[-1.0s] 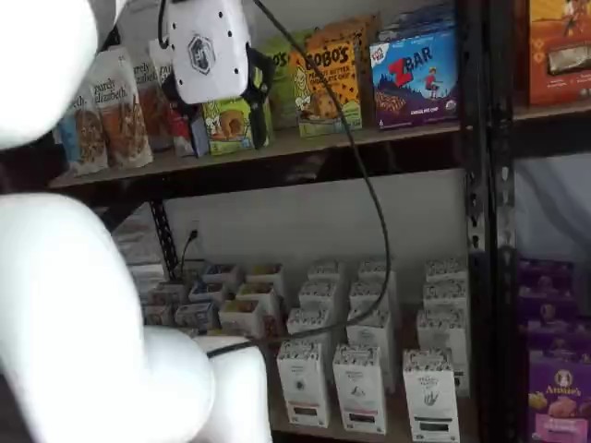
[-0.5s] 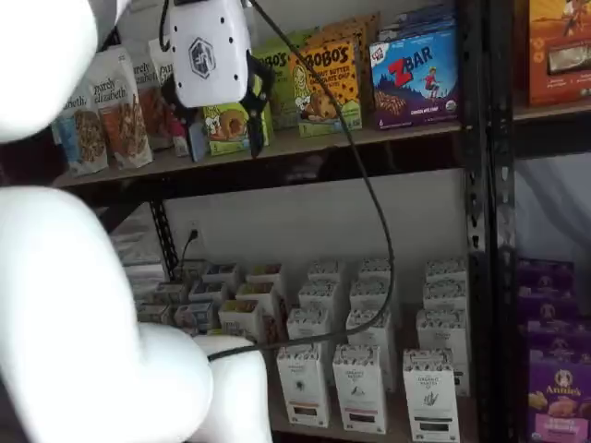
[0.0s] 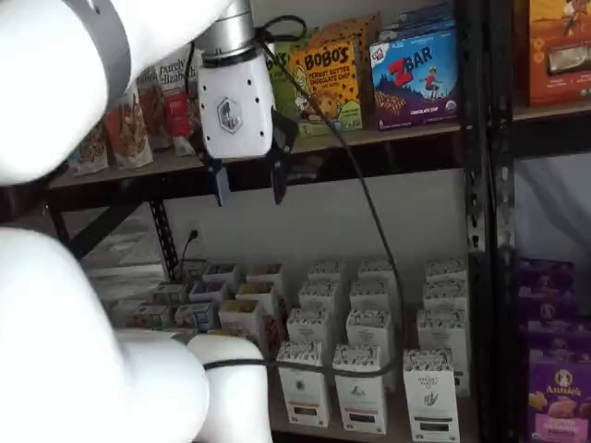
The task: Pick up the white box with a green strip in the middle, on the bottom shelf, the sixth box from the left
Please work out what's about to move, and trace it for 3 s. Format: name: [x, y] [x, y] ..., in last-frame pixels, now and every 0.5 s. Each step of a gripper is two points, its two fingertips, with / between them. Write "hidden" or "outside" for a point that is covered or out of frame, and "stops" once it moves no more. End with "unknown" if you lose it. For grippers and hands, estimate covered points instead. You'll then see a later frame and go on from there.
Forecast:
gripper: [226, 193]/[278, 192] [253, 256]/[302, 257] [268, 301]/[314, 303] [286, 333]/[329, 332] [297, 341]/[339, 341] [322, 355]/[362, 357] [343, 366]/[381, 368]

